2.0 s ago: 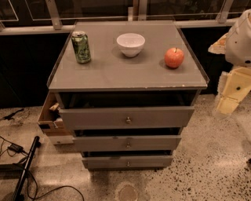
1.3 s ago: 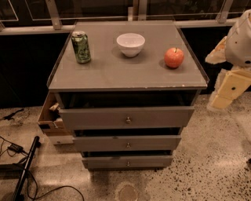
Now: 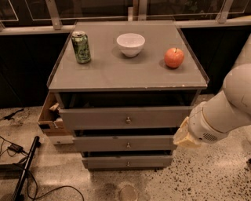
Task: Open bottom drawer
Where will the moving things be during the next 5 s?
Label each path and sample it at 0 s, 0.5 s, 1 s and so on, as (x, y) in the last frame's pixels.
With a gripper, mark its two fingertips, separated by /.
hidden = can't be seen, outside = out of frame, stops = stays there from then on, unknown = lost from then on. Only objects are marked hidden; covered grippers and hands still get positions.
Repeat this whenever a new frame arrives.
robot gripper with yellow fingers: (174, 140)/(175, 143) (173, 147)/(174, 150) (169, 160)/(170, 163) (163, 176)/(164, 179) (161, 181)/(162, 184) (159, 180)/(159, 185) (150, 178)/(151, 181) (145, 174)/(146, 177) (144, 172)/(144, 175) (144, 171)/(144, 178) (147, 167)/(146, 186)

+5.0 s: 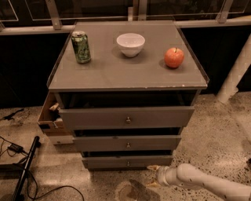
robot gripper with yellow fingers: (147, 167)/(146, 186) (152, 160)/(148, 193) (153, 158)/(149, 193) (152, 155)/(147, 188) (150, 152)/(145, 183) (149, 152)/(144, 181) (148, 152)/(142, 180) (148, 153)/(143, 181) (148, 153)/(145, 183) (151, 155)/(150, 185) (154, 158)/(155, 190)

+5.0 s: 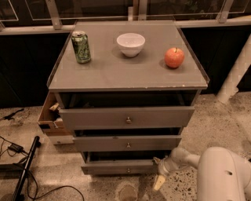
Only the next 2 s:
gray wooden drawer with knob: (127, 163) (128, 165) (128, 168) (128, 171) (128, 174)
robot gripper with yellow fingers: (154, 158)/(155, 190) (157, 163)/(160, 195) (158, 169)/(164, 199) (160, 175)/(171, 199) (162, 182)/(177, 199)

